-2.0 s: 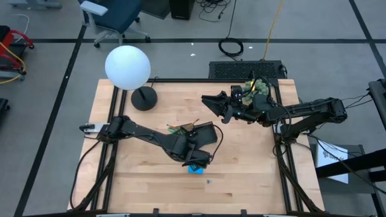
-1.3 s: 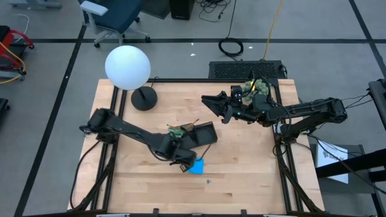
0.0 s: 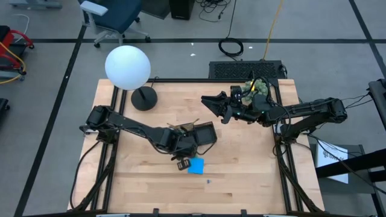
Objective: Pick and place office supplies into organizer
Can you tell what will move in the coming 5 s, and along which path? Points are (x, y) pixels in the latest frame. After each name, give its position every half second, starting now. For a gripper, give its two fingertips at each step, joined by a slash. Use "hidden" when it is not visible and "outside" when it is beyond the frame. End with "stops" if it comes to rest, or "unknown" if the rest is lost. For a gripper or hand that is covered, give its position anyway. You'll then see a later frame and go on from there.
robot's left gripper: (184, 150)/(185, 152) (179, 150)/(179, 155) (185, 149)/(186, 154) (188, 155)/(187, 161) (190, 155)/(189, 161) (194, 151)/(193, 156) (191, 152)/(190, 156) (188, 144)/(187, 148) (189, 144)/(189, 149) (195, 149)/(193, 155) (193, 154)/(192, 159)
robot's right gripper: (201, 100)/(201, 97) (201, 100)/(201, 97) (201, 100)/(201, 97) (201, 100)/(201, 97) (201, 100)/(201, 97) (201, 100)/(201, 98) (199, 109)/(198, 107) stops

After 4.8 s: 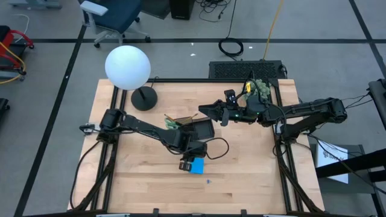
blue sticky note pad: (196, 166) (196, 166) (196, 166) (196, 166) (196, 166) (197, 166) (197, 168) (199, 172) (201, 177) stops
robot's left gripper: (194, 151)/(193, 156) (191, 151)/(190, 156) (190, 153)/(189, 158) (190, 152)/(189, 157) (191, 153)/(190, 155) (190, 155)/(190, 155) (190, 153)/(190, 153) (188, 154)/(188, 154) (187, 157)/(187, 157) (188, 155)/(187, 160) (194, 153)/(192, 159)

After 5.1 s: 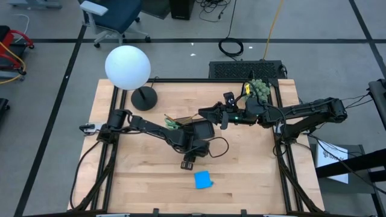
robot's left gripper: (194, 151)/(193, 157) (194, 154)/(192, 160) (192, 157)/(191, 163) (194, 156)/(192, 162) (195, 154)/(193, 159) (194, 157)/(194, 159) (193, 156)/(193, 158) (192, 153)/(192, 154) (190, 152)/(189, 153) (190, 145)/(190, 146) (191, 135)/(191, 136)
robot's right gripper: (198, 112)/(198, 110) (198, 112)/(198, 110) (198, 112)/(198, 110) (198, 112)/(198, 111) (198, 112)/(198, 110) (198, 112)/(198, 110) (198, 112)/(198, 110) (199, 110)/(198, 109) (199, 107)/(199, 106) stops

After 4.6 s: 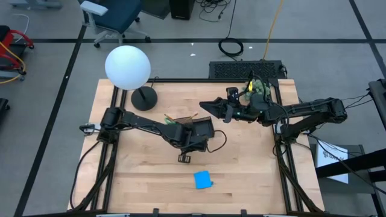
robot's left gripper: (191, 143)/(190, 144) (191, 133)/(191, 134) (188, 130)/(188, 131) (188, 130)/(188, 131) (188, 128)/(188, 133) (187, 129)/(187, 135) (186, 137)/(186, 143) (197, 141)/(197, 148) (190, 147)/(190, 154) (175, 128)/(177, 135) (159, 120)/(160, 128)
robot's right gripper: (200, 105)/(199, 103) (201, 107)/(199, 105) (201, 107)/(199, 105) (201, 108)/(199, 107) (201, 108)/(199, 107) (201, 108)/(199, 107) (203, 105)/(200, 104) (204, 101)/(201, 102) (216, 102)/(210, 101) (215, 123)/(209, 120) (208, 150)/(205, 147)

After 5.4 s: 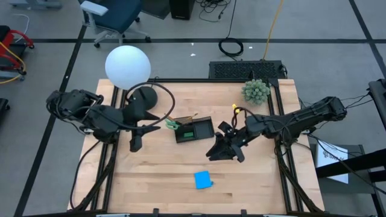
robot's right gripper: (209, 159)/(206, 156) (210, 162)/(208, 159) (211, 168)/(212, 164) (220, 164)/(222, 158) (219, 163)/(222, 157) (222, 168)/(225, 162) (217, 176)/(219, 170) (212, 182)/(214, 176) (213, 187)/(215, 181) stops

